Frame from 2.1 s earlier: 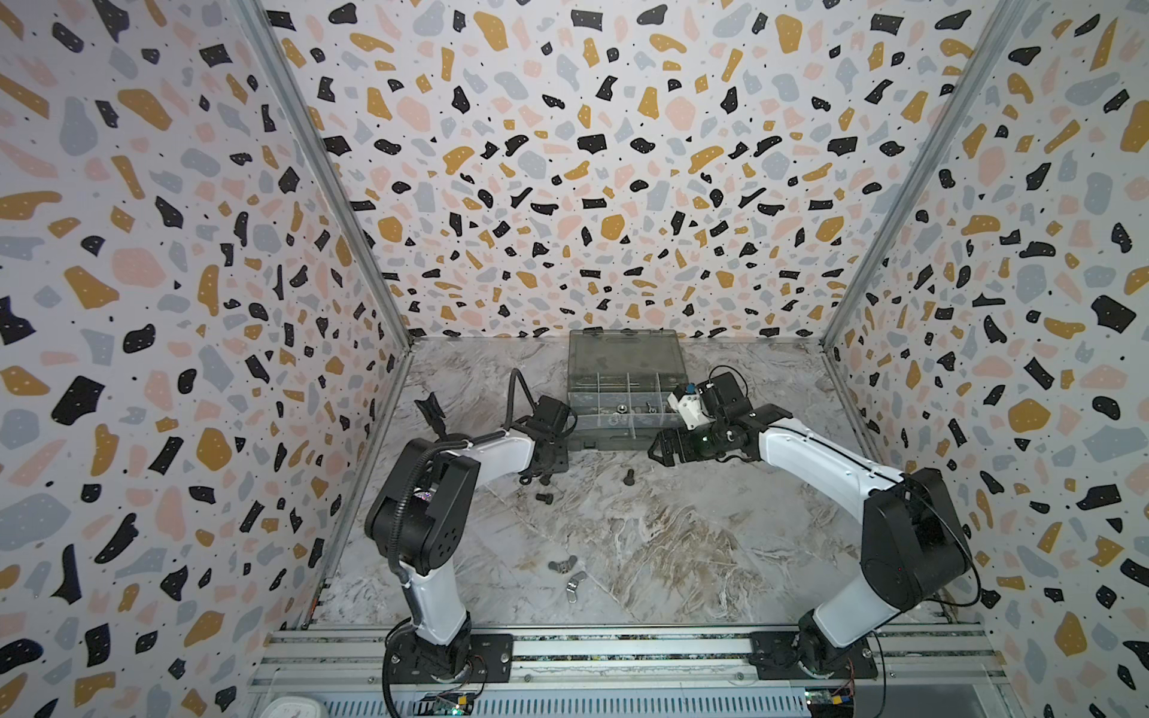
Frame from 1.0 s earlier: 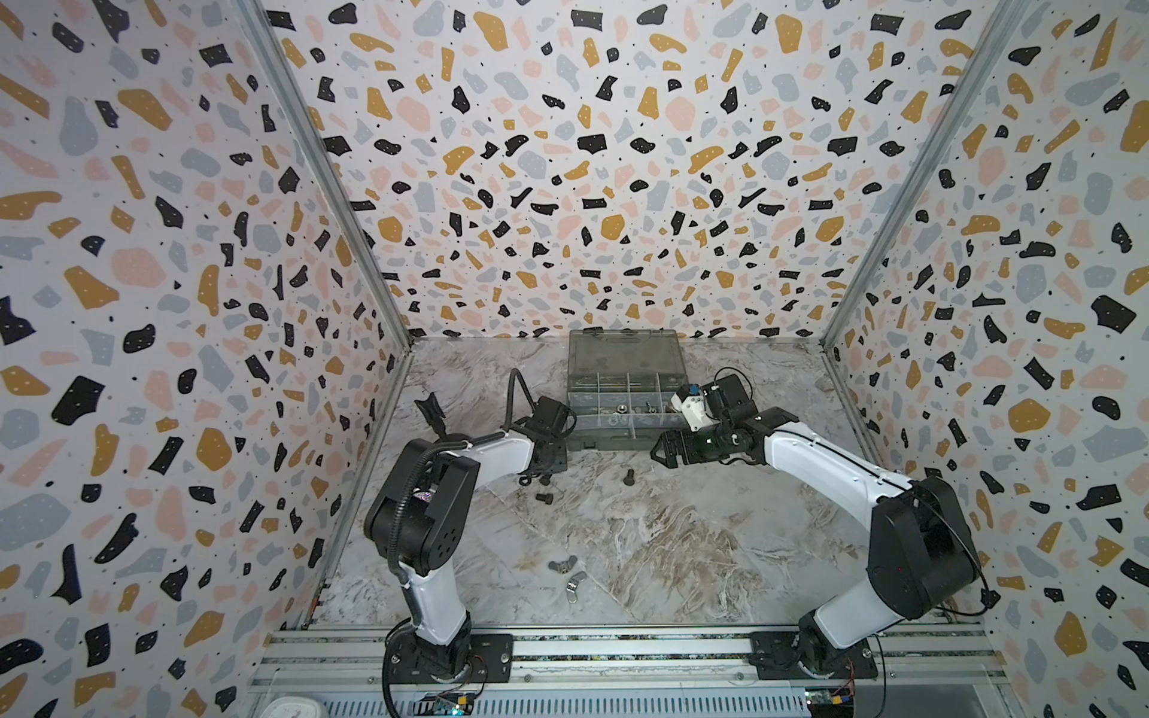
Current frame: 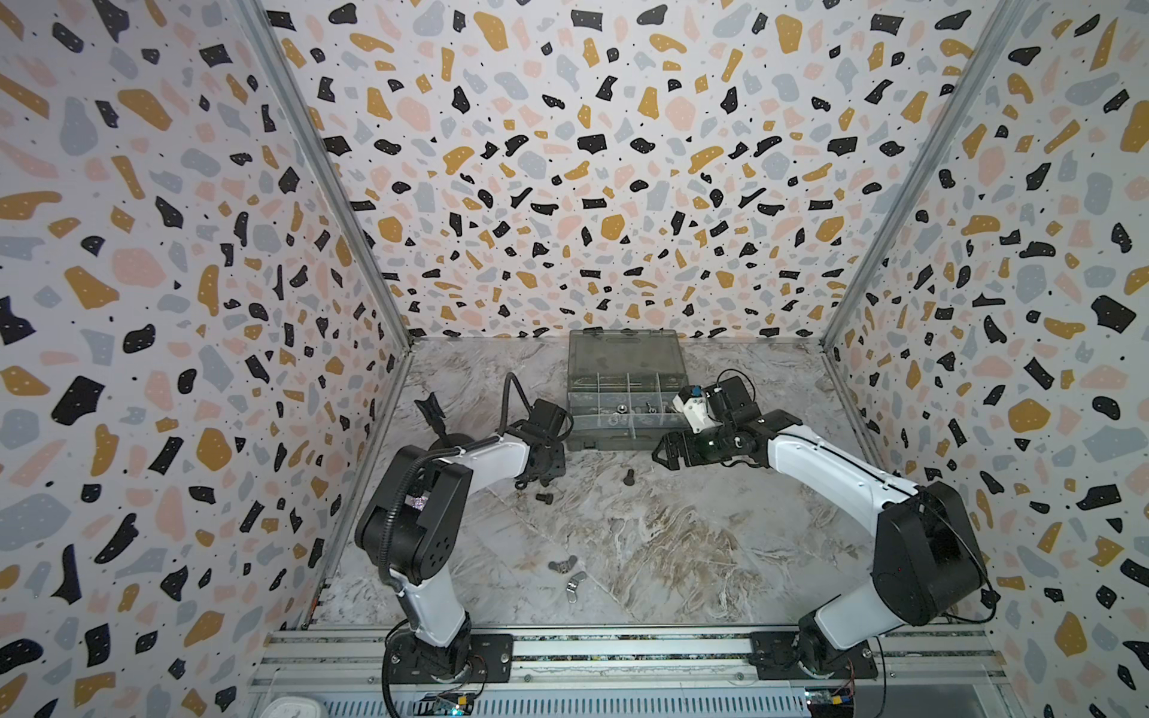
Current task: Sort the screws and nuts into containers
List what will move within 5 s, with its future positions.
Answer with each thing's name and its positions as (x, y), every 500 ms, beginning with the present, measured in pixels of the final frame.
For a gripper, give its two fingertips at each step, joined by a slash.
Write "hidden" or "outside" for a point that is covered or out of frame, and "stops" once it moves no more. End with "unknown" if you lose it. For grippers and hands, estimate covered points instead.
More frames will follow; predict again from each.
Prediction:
black bolt: (522, 481) (522, 481) (523, 481) (525, 480) (527, 478) (529, 468) (535, 438) (551, 415) (558, 409) hidden hidden
left gripper: (542, 477)/(562, 474) (543, 477)/(563, 474) (544, 477)/(564, 474) (545, 477)/(565, 473) (547, 475)/(566, 471) (549, 465)/(569, 463) (556, 431)/(576, 429) (573, 410)/(591, 408) (579, 405)/(598, 403) (566, 430)/(585, 427) (547, 476)/(566, 472)
right gripper: (652, 458)/(673, 470) (653, 459)/(674, 472) (654, 460)/(676, 473) (657, 460)/(679, 472) (657, 460)/(679, 472) (656, 460)/(679, 474) (647, 465)/(670, 477) (648, 463)/(671, 476) (651, 460)/(675, 473) (645, 466)/(667, 483) (634, 486)/(658, 505)

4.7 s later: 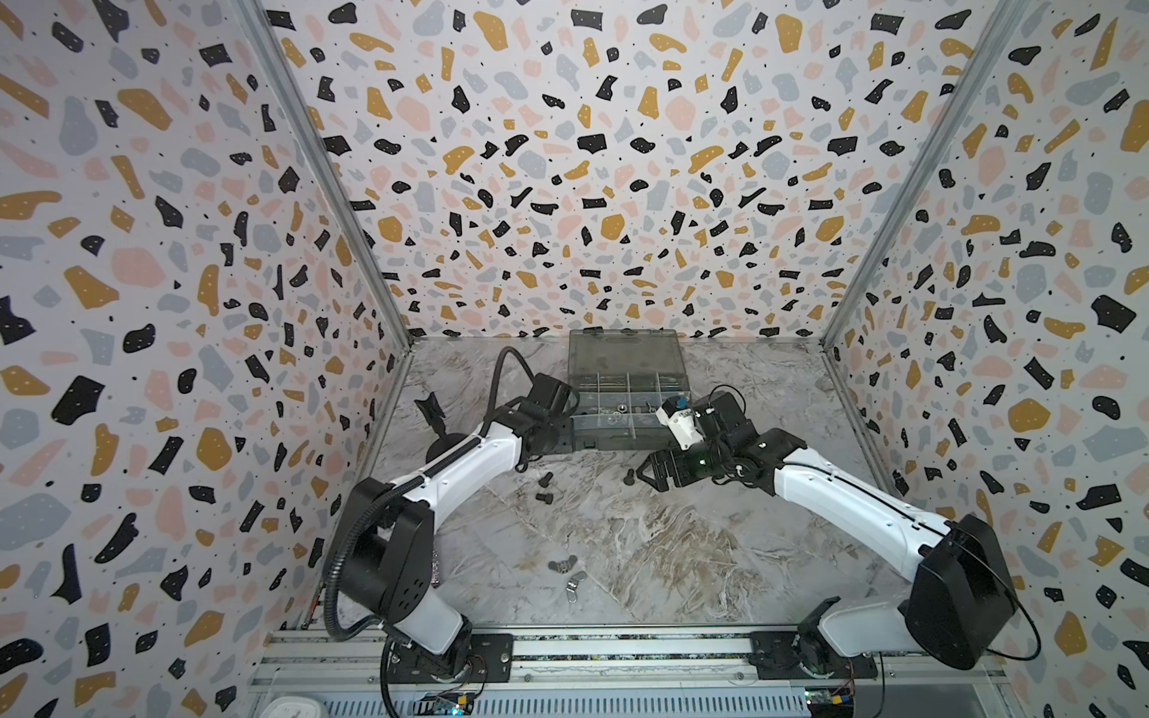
left gripper: (553, 452)/(573, 449) (542, 497)/(560, 492) (544, 496)/(562, 491) (546, 495)/(564, 490) (547, 486)/(565, 481) (555, 450)/(573, 446) (578, 414)/(596, 412) (583, 410)/(603, 408) (572, 408)/(591, 406) (540, 477)/(559, 473) (533, 517)/(550, 512)
right gripper: (637, 474)/(659, 492) (632, 497)/(657, 517) (633, 497)/(657, 516) (634, 497)/(657, 515) (632, 493)/(656, 512) (628, 476)/(653, 498) (635, 458)/(658, 476) (639, 451)/(660, 466) (640, 451)/(662, 465) (623, 494)/(648, 512) (621, 527)/(646, 549)

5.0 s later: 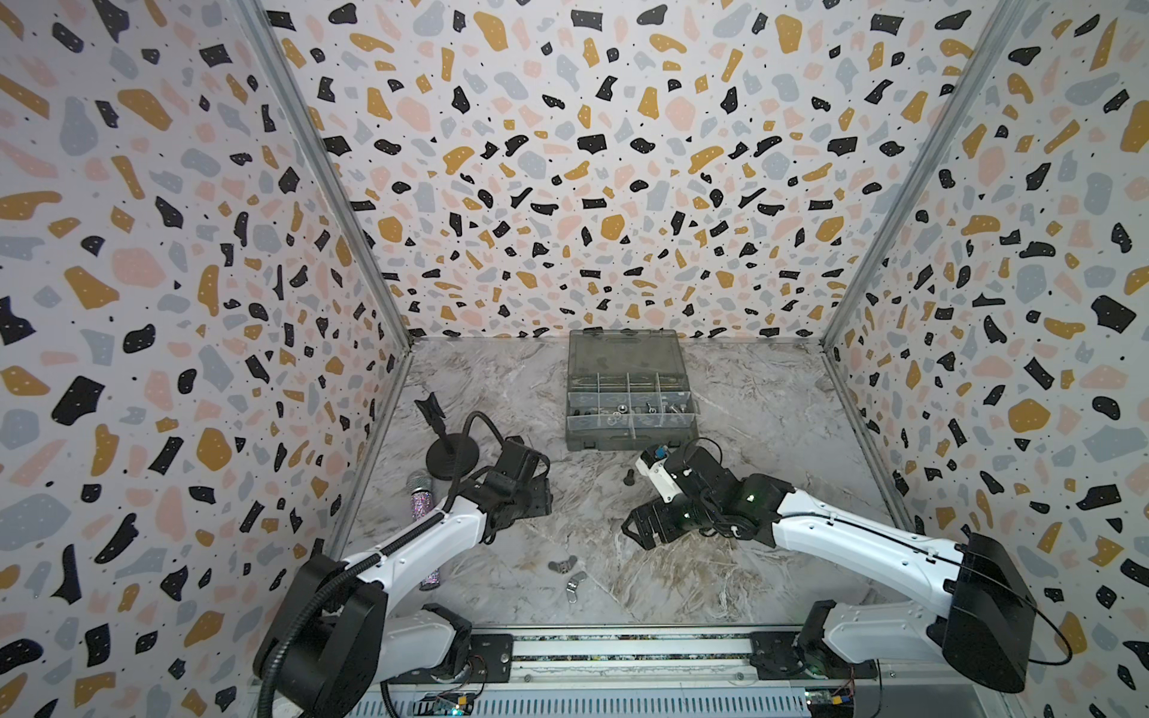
left gripper: (533, 517)/(549, 512) (535, 515)/(553, 512) (537, 512)/(555, 508) (539, 508)/(557, 504) (539, 505)/(557, 501) (544, 494)/(562, 490) (563, 450)/(582, 447) (582, 406)/(601, 404) (578, 416)/(598, 414) (567, 478)/(584, 475) (552, 524)/(569, 520)
right gripper: (621, 528)/(646, 549) (625, 522)/(648, 546) (632, 510)/(655, 530) (644, 486)/(668, 508) (644, 483)/(670, 504) (645, 481)/(670, 500) (648, 470)/(674, 488) (652, 460)/(677, 476) (652, 460)/(677, 474) (641, 484)/(666, 501) (631, 507)/(652, 524)

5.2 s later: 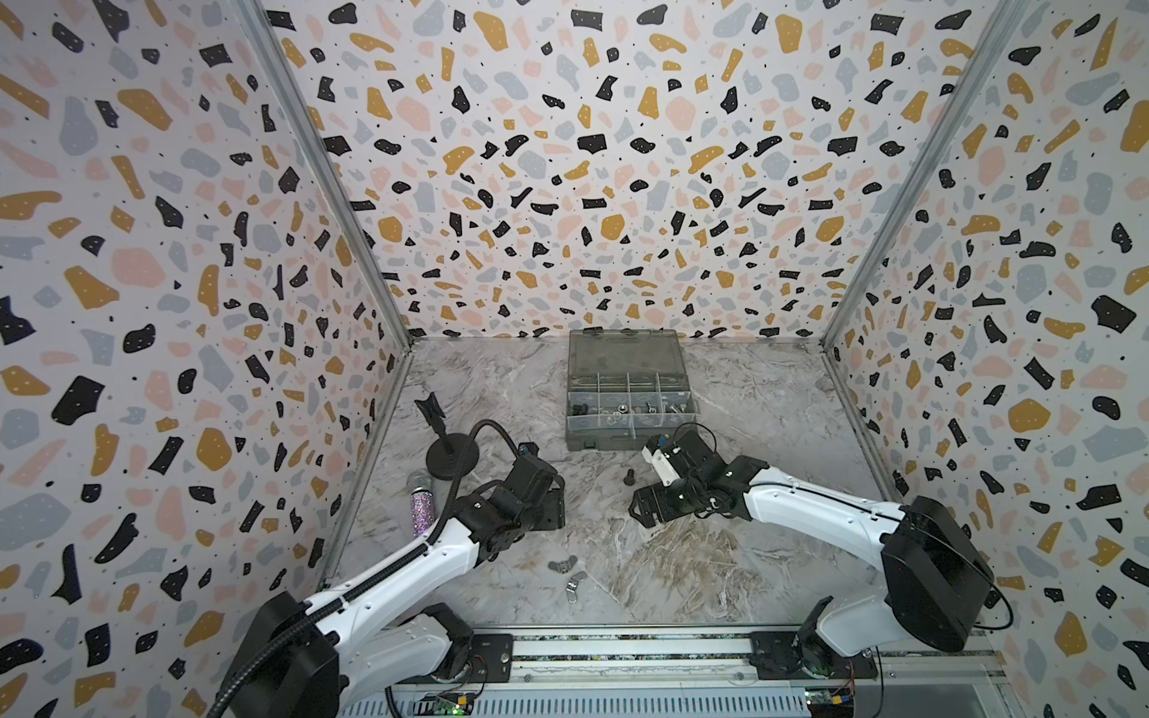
left gripper: (546, 530)/(564, 524) (569, 503)/(569, 470) (574, 475)/(573, 442) (577, 466)/(577, 433) (574, 463)/(574, 430) (571, 461)/(571, 429) (573, 461)/(573, 429) (571, 455)/(571, 424) (567, 450)/(567, 419) (558, 447)/(557, 415) (557, 447)/(555, 415)
right gripper: (628, 512)/(648, 528) (623, 488)/(637, 501) (621, 479)/(633, 490) (619, 483)/(631, 492) (618, 480)/(627, 487) (619, 480)/(626, 487) (622, 469)/(630, 474) (613, 445)/(621, 450) (603, 423)/(612, 429) (592, 413)/(601, 418) (589, 406)/(598, 411)

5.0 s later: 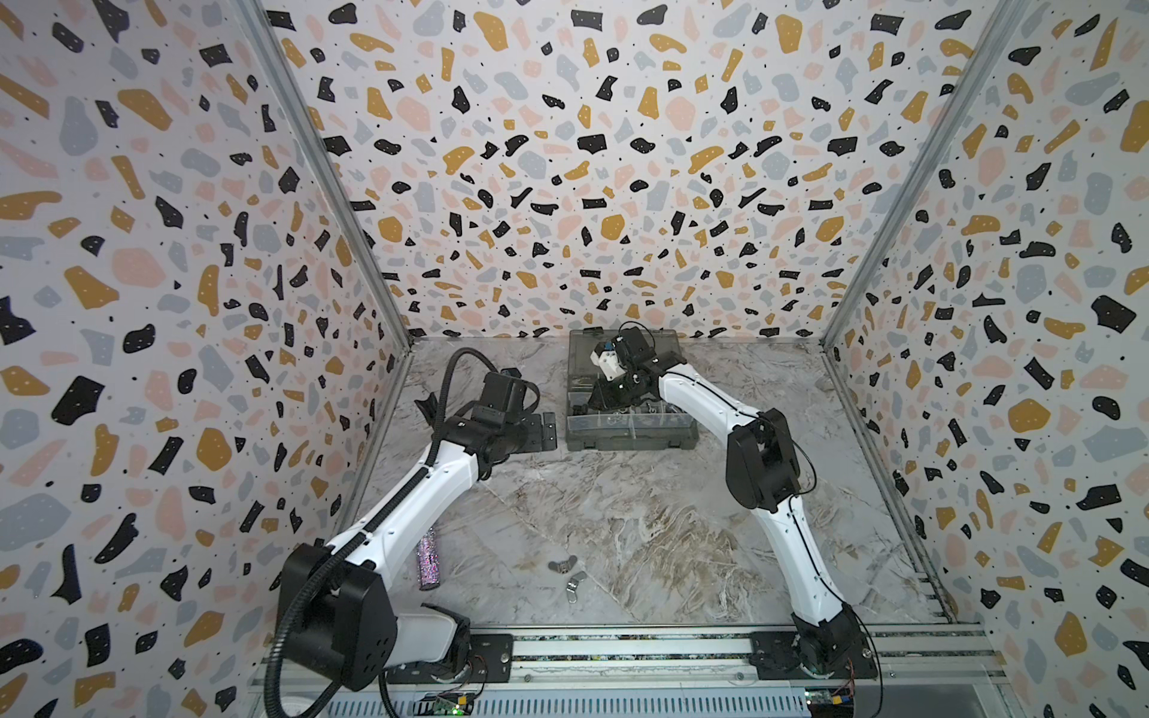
left gripper: (557, 447)/(555, 415) (557, 449)/(555, 416) (559, 513)/(566, 493) (558, 567)/(574, 558) (556, 580)/(575, 570) (559, 587)/(578, 578) (562, 587)/(580, 584) stops
right gripper: (589, 406)/(598, 411) (585, 402)/(600, 411) (606, 455)/(626, 470) (625, 503)/(649, 522) (631, 514)/(656, 535) (636, 513)/(661, 534) (650, 502)/(675, 523) stops

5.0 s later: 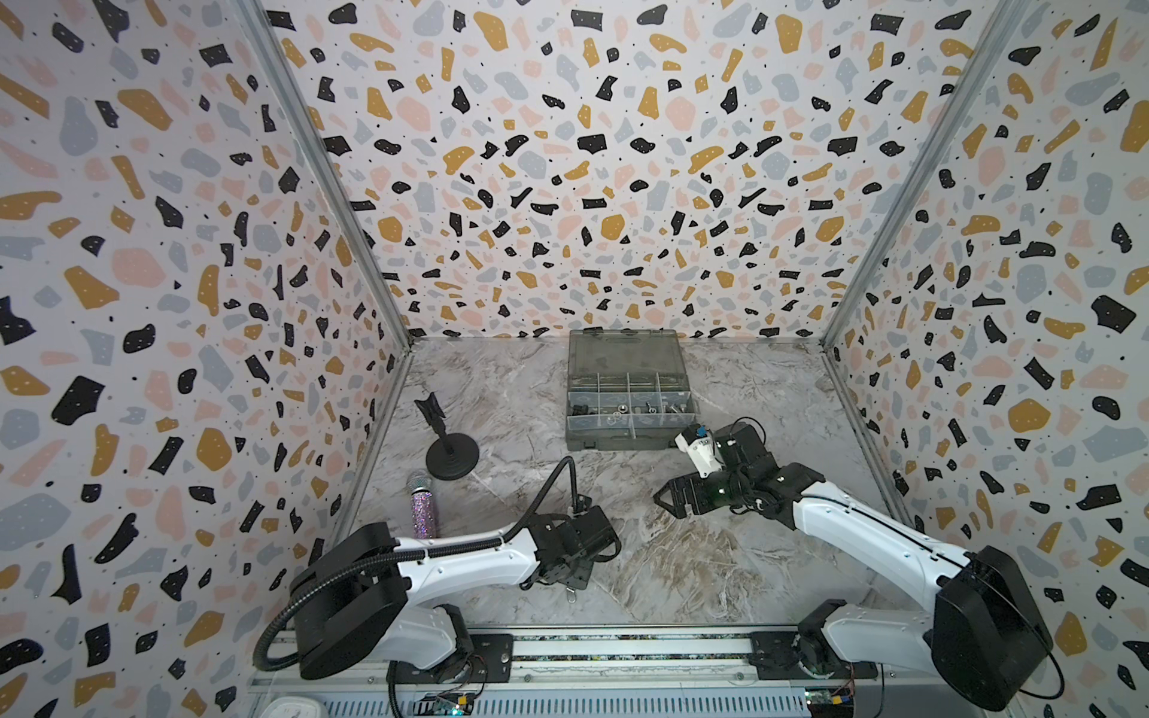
left gripper: (567, 585)/(585, 589) (571, 587)/(585, 589) (573, 585)/(587, 589) (574, 573)/(588, 577) (577, 555)/(592, 559) (619, 456)/(634, 458) (633, 434)/(646, 435) (643, 417)/(656, 417) (644, 412)/(657, 412) (647, 406)/(657, 397) (657, 393)/(657, 364)
right gripper: (653, 497)/(680, 517) (655, 497)/(682, 519) (657, 497)/(684, 517) (661, 494)/(687, 514) (664, 491)/(690, 510) (666, 470)/(691, 490) (671, 465)/(695, 483) (676, 461)/(699, 477) stops

